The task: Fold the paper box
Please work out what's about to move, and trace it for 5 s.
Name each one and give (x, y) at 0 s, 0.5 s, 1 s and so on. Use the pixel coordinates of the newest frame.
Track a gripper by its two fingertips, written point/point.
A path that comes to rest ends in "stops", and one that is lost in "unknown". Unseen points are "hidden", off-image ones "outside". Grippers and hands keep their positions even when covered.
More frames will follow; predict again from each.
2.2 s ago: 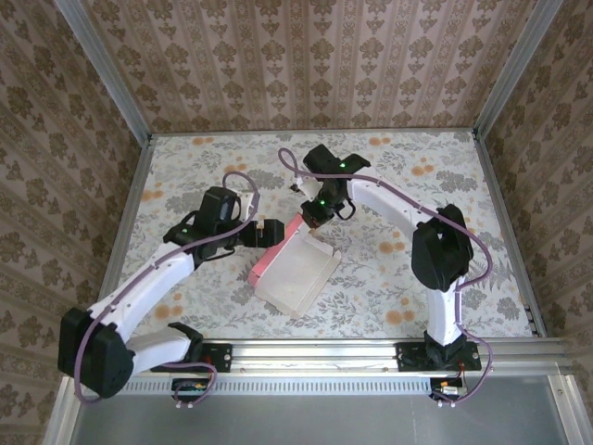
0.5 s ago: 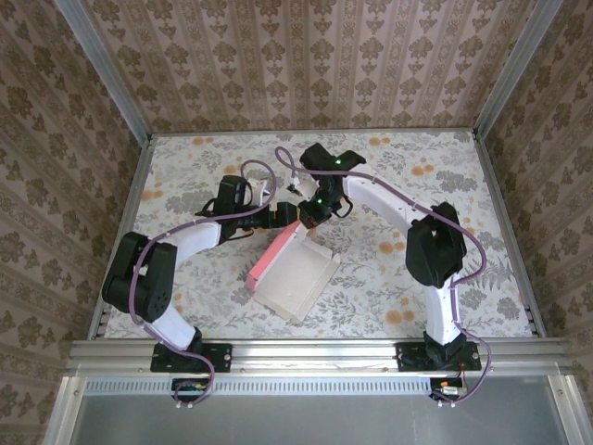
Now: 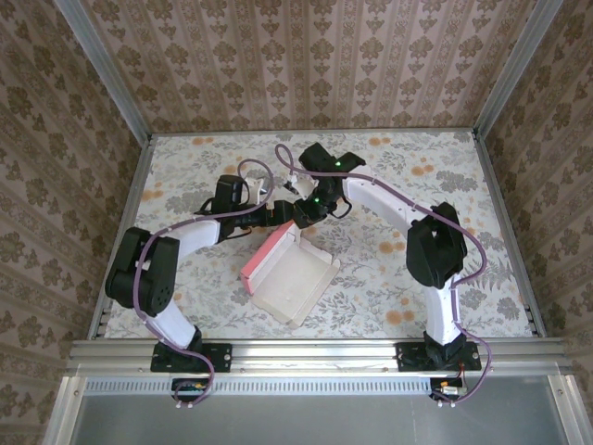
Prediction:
pink paper box: (289, 273) (289, 273) (289, 273) (288, 273) (287, 273) (284, 269) (282, 266) (288, 262) (286, 260) (284, 259) (289, 262)
robot's left gripper: (277, 215)/(296, 212) (278, 215)/(296, 213) (279, 215)/(297, 214) (278, 216)/(295, 215) (278, 215)/(295, 213) (283, 216)/(296, 213) (290, 214)/(299, 210) (291, 211)/(299, 205) (295, 208)/(300, 201) (296, 208)/(300, 199) (287, 199)/(299, 192)
robot's right gripper: (297, 226)/(300, 225) (295, 222)/(301, 219) (315, 221)/(323, 217) (306, 223)/(312, 220) (295, 237)/(301, 232) (288, 234)/(295, 229) (286, 226)/(293, 221) (285, 219)/(292, 215) (283, 217)/(289, 212) (283, 212)/(284, 211) (303, 219)/(304, 218)

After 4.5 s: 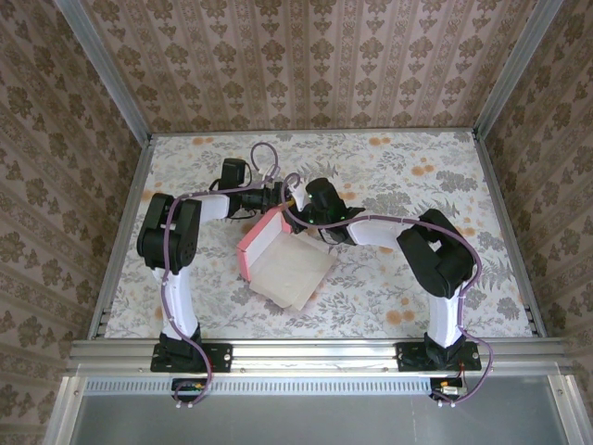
pink paper box: (284, 259) (289, 262) (294, 265) stops
robot's left gripper: (296, 208)/(300, 199) (287, 198)/(299, 191) (284, 198)/(304, 201) (291, 209)/(314, 218) (292, 210)/(314, 218) (290, 208)/(312, 216) (289, 208)/(312, 216) (279, 209)/(304, 219) (278, 211)/(303, 226) (305, 199)/(325, 217) (314, 210)/(327, 224)
robot's right gripper: (283, 212)/(284, 211) (304, 219)/(305, 219) (317, 223)/(318, 222) (318, 226)/(321, 225) (320, 232)/(326, 229) (319, 225)/(320, 225) (317, 230)/(326, 225) (328, 245)/(349, 237) (338, 254)/(365, 247) (348, 261)/(374, 254) (350, 260)/(376, 254)

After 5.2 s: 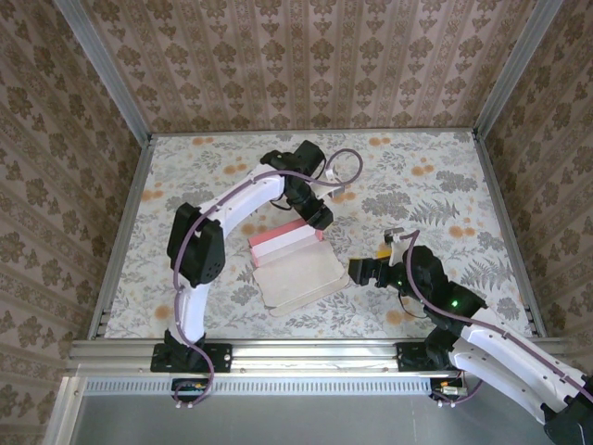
pink paper box: (296, 264) (297, 265) (297, 266) (300, 265) (301, 263) (300, 261) (307, 261) (311, 265) stops
robot's left gripper: (317, 215)/(326, 225) (318, 219)/(324, 225) (295, 211)/(302, 213) (276, 221)/(282, 218) (271, 220)/(276, 216) (256, 215)/(264, 212) (264, 208)/(275, 213) (284, 207)/(293, 218) (290, 208)/(297, 219) (295, 221)/(299, 227) (294, 218)/(296, 221)
robot's right gripper: (350, 259)/(376, 254) (350, 262)/(376, 257) (353, 258)/(374, 260) (338, 264)/(355, 266) (335, 260)/(340, 260) (335, 253)/(336, 253) (331, 239)/(332, 239) (330, 244)/(331, 244) (330, 246)/(330, 246) (330, 244)/(331, 243) (328, 241)/(330, 239)

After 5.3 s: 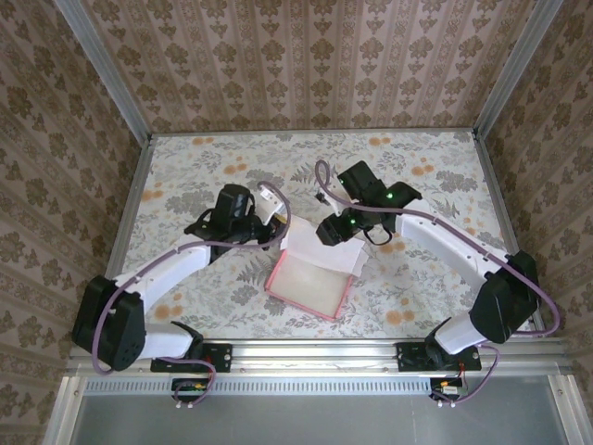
pink paper box: (315, 269) (316, 267) (317, 268) (317, 268) (317, 267) (318, 267) (317, 266) (318, 259) (323, 248) (324, 244) (325, 251)
robot's left gripper: (288, 224)/(289, 226) (283, 229)/(284, 230) (281, 230)/(282, 231) (279, 232)/(283, 234) (278, 237)/(281, 239) (276, 242)/(279, 243) (275, 235)/(281, 239) (281, 230)/(282, 231) (285, 222)/(285, 222) (288, 222)/(288, 222) (288, 232)/(288, 232)
robot's right gripper: (321, 236)/(331, 228) (347, 237)/(364, 229) (354, 246)/(369, 240) (359, 246)/(366, 244) (358, 244)/(360, 244) (359, 243)/(361, 243) (357, 243)/(359, 243) (359, 240)/(361, 239) (360, 219)/(362, 219) (360, 223)/(362, 223) (360, 231)/(363, 231)

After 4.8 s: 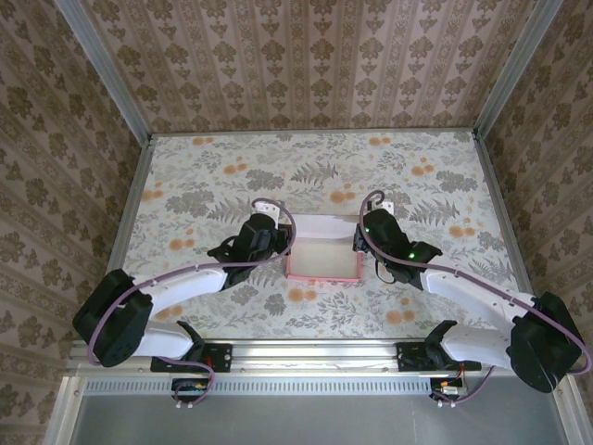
pink paper box: (324, 248) (325, 257) stops
robot's left gripper: (289, 227)/(289, 227) (289, 245)/(289, 245) (289, 258)/(289, 258) (289, 266)/(290, 266) (281, 270)/(291, 274) (252, 263)/(264, 265) (271, 245)/(285, 245) (284, 249)/(298, 249) (289, 251)/(299, 251) (289, 261)/(298, 261) (289, 270)/(298, 269)
robot's right gripper: (360, 227)/(363, 227) (361, 241)/(363, 241) (363, 254)/(366, 255) (366, 272)/(371, 272) (364, 277)/(375, 277) (382, 256)/(393, 259) (355, 243)/(370, 248) (348, 247)/(363, 252) (349, 249)/(363, 254) (353, 258)/(362, 261) (356, 269)/(361, 270)

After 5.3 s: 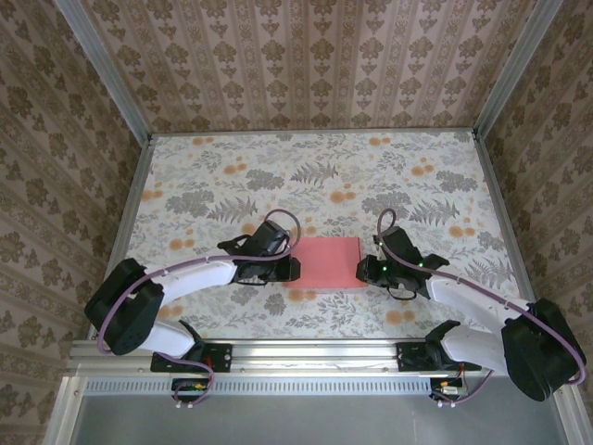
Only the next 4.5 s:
robot's left gripper: (290, 272)/(298, 272) (282, 259)/(291, 260) (299, 269)/(307, 271) (301, 270)/(309, 272) (299, 262)/(307, 264) (277, 261)/(288, 263) (281, 271)/(292, 273) (283, 270)/(294, 272) (279, 268)/(297, 269) (280, 270)/(304, 270)
robot's right gripper: (357, 273)/(362, 274) (355, 265)/(362, 265) (344, 268)/(350, 268) (347, 276)/(353, 277) (351, 269)/(359, 270) (355, 267)/(366, 268) (358, 274)/(368, 275) (357, 275)/(366, 276) (347, 272)/(368, 276) (342, 272)/(365, 277)

